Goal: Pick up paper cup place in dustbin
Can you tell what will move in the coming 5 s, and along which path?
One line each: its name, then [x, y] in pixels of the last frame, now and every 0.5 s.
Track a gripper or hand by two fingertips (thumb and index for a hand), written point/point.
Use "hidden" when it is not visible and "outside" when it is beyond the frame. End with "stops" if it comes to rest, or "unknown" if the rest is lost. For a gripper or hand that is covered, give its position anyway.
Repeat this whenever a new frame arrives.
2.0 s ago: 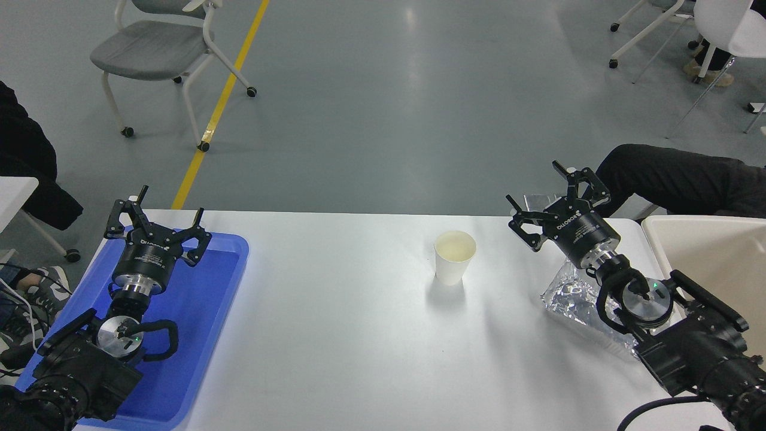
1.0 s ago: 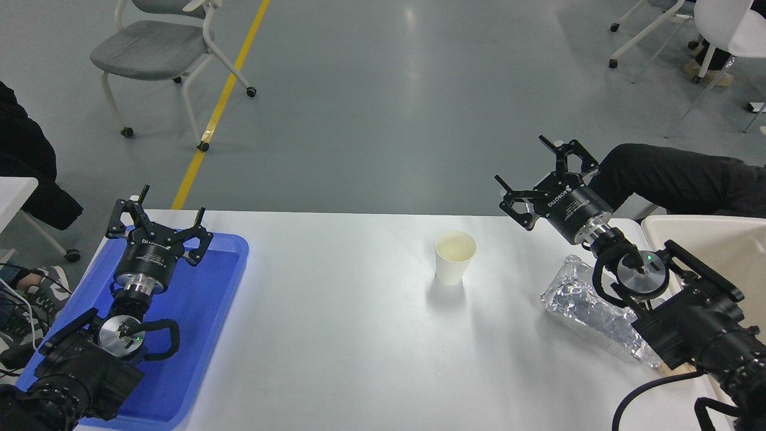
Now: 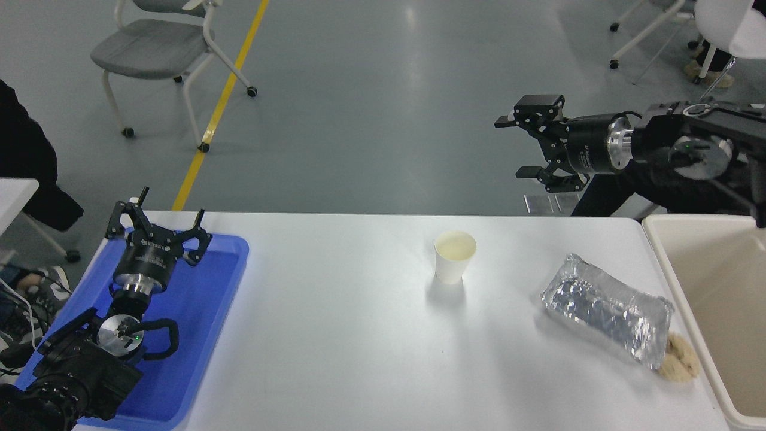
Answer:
human hand: outside outside outside outside [724, 184]/[715, 192] [725, 182]/[716, 192] outside [725, 184]/[716, 194] [725, 183]/[716, 192] [724, 183]/[715, 192] [753, 159]/[742, 169]
robot's right gripper: [500, 120]/[514, 168] [494, 177]/[541, 197] [522, 239]/[580, 232] [532, 268]/[597, 258] [538, 268]/[605, 257] [487, 216]/[544, 208] [459, 215]/[507, 211] [458, 234]/[502, 235] [467, 249]/[507, 252] [480, 256]/[480, 256] [473, 253]/[473, 253]

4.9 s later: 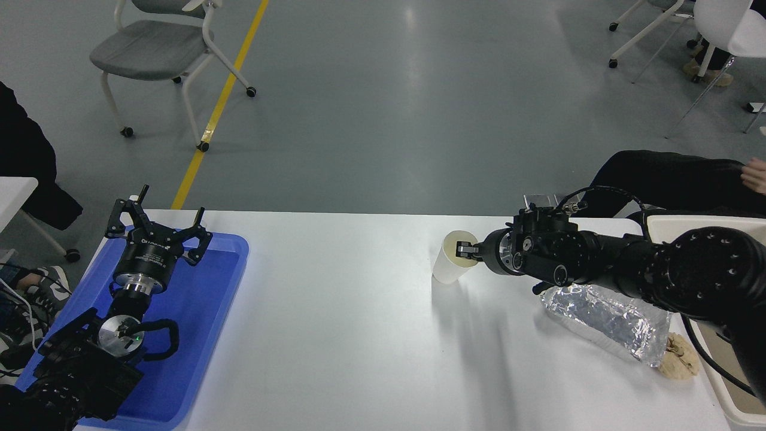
white paper cup: [455, 256] [462, 228] [503, 184] [552, 166] [699, 173] hidden [752, 279] [736, 295] [720, 311] hidden hidden
robot's right gripper: [474, 256]/[474, 256] [479, 226]/[479, 226] [522, 177]/[522, 177] [556, 150]/[556, 150] [717, 139]/[717, 139] outside outside [765, 308]/[765, 308] [733, 297]/outside [686, 250]/[734, 277] [602, 225]/[652, 231]

